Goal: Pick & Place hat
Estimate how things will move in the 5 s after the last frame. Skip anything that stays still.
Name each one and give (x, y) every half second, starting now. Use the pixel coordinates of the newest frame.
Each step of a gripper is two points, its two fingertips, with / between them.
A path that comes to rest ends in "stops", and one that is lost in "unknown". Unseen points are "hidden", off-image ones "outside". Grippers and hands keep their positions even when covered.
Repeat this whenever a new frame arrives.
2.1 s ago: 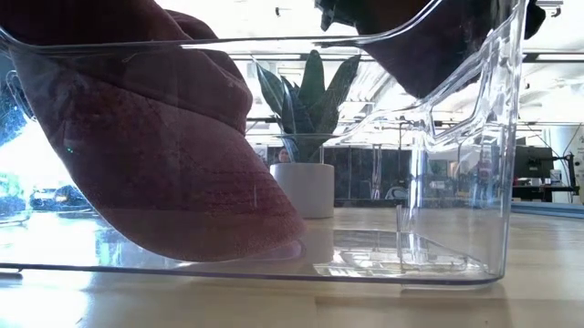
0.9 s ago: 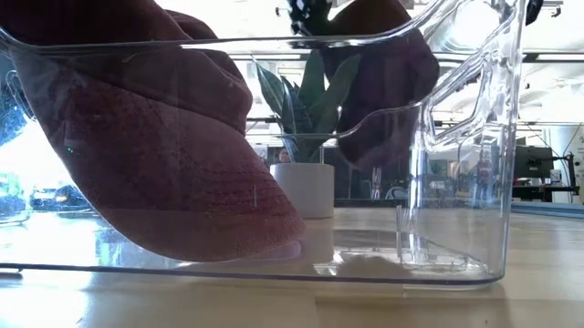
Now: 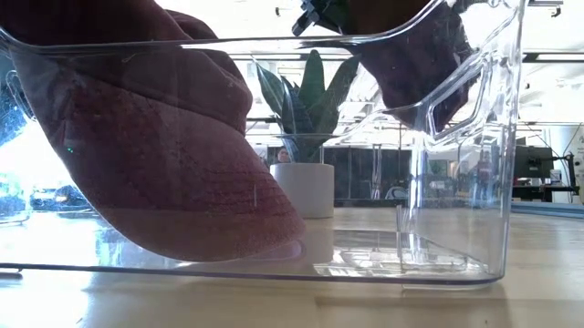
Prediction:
maroon baseball cap: (412, 53) (419, 48) (426, 43) (452, 70) (488, 120) (498, 128) (507, 124) (511, 138) (507, 176) (506, 185) (505, 184)
robot's left gripper: (353, 23)/(353, 23) (360, 15)/(360, 15) (361, 13)/(361, 13) (380, 8)/(380, 8) (401, 79)/(401, 79) (402, 75)/(402, 75) (404, 73)/(406, 71) (383, 79)/(393, 55) outside (316, 9)/outside outside
robot's right gripper: (448, 12)/(444, 18) (440, 26)/(445, 22) (430, 22)/(437, 26) outside outside (464, 20)/(461, 39) (436, 64)/(436, 65) (460, 78)/(460, 79) (448, 143)/(449, 143) (453, 171)/(457, 174) (454, 108)/(462, 119)

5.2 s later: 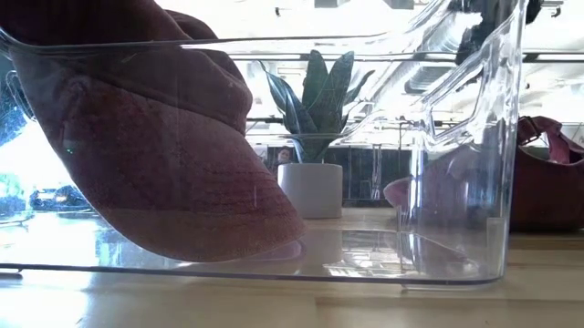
maroon baseball cap: (504, 183) (504, 183) (504, 185) (498, 174) (466, 181) (457, 185) (465, 189) (471, 191) (472, 191) (484, 191) (485, 155)
robot's right gripper: (478, 34)/(467, 60) (564, 63)/(517, 100) (533, 154)/(529, 156) (516, 94)/(515, 96) (444, 174)/(444, 174) (436, 146)/(442, 144) (467, 158)/(467, 164) (459, 145)/(462, 149) (409, 166)/(395, 164) (412, 193)/(405, 191) (423, 127)/(423, 128)

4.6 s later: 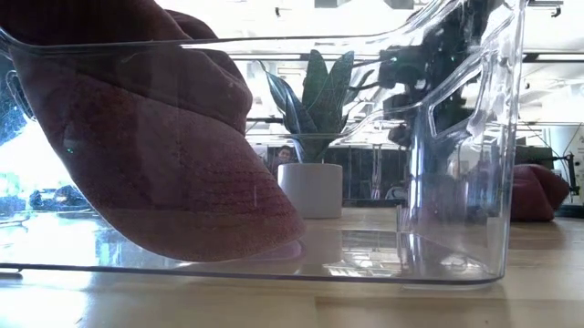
maroon baseball cap: (489, 191) (484, 146) (504, 73) (510, 116) (515, 159) (522, 197) (522, 198) (522, 198) (522, 199) (522, 199) (521, 172)
robot's right gripper: (416, 187)/(414, 187) (426, 109)/(427, 109) (469, 90)/(470, 91) (470, 169)/(488, 175) (449, 91)/(450, 110) (481, 201)/(477, 203) (478, 174)/(490, 178) (501, 177)/(502, 178) (475, 106)/(472, 111) (497, 150)/(460, 155) (505, 206)/(489, 202)

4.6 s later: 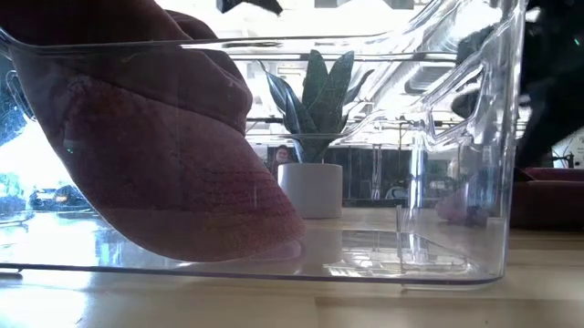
maroon baseball cap: (522, 199) (520, 165) (519, 132) (496, 151) (473, 186) (481, 190) (507, 187) (533, 184) (564, 175) (564, 169) (540, 189)
robot's left gripper: outside outside outside outside outside outside outside (458, 5)/outside (500, 64)/(522, 44) (416, 51)/(437, 33) (278, 71)/(289, 66)
robot's right gripper: (510, 168)/(470, 168) (498, 197)/(494, 196) (509, 63)/(506, 66) (450, 86)/(446, 95) (454, 75)/(447, 112) (459, 208)/(459, 216) (521, 182)/(521, 182) (556, 126)/(556, 126) outside outside (566, 144)/(564, 146)

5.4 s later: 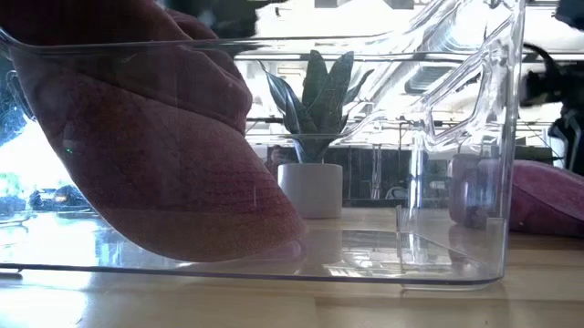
maroon baseball cap: (529, 195) (529, 195) (529, 195) (529, 195) (529, 195) (529, 195) (524, 196) (520, 197) (519, 196) (518, 195) (525, 179)
maroon baseball cap: (141, 118) (148, 124) (154, 127) stops
green plant in white pot: (312, 138) (312, 138) (312, 138) (313, 142) (314, 147) stops
robot's left gripper: (228, 101)/(239, 97) (219, 161)/(230, 157) (219, 165)/(221, 164) (193, 133)/(193, 133) (188, 133)/(188, 133) (185, 131)/(185, 131) (250, 74)/(250, 74) (342, 29)/(342, 29) (347, 46)/(347, 45) (417, 57)/(417, 57) (411, 116)/(430, 94)
robot's right gripper: (579, 184)/(573, 186) (441, 103)/(434, 121) (355, 141)/(355, 142) (311, 185)/(311, 185) (313, 182)/(313, 182) (324, 167)/(324, 167) (470, 140)/(471, 144) (407, 173)/(407, 174) (506, 172)/(505, 179) (546, 220)/(547, 225) (507, 144)/(507, 145)

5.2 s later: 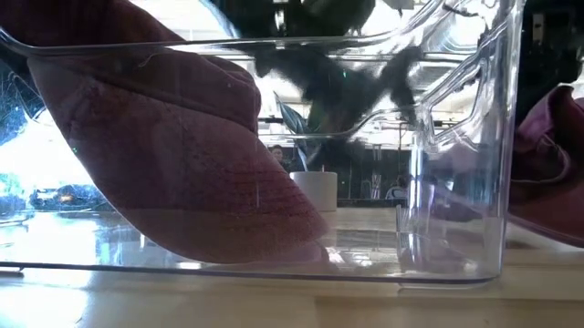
maroon baseball cap: (527, 173) (527, 162) (527, 153) (512, 177) (508, 189) (504, 200) stops
robot's left gripper: (405, 149)/(440, 114) (398, 195)/(434, 172) (377, 200)/(399, 190) (425, 108)/(440, 96) (459, 158)/(475, 147) (428, 187)/(443, 180) (377, 127)/(390, 123) (360, 106)/(373, 100) (343, 102)/(356, 96) stops
robot's right gripper: (502, 126)/(502, 127) (499, 107)/(499, 108) (520, 89)/(520, 90) (534, 160)/(537, 167) (526, 118)/(522, 126) (514, 146)/(514, 147) (490, 211)/(490, 211) (505, 160)/(502, 164) (531, 220)/(508, 219) (512, 173)/(511, 173) (527, 197)/(505, 196)

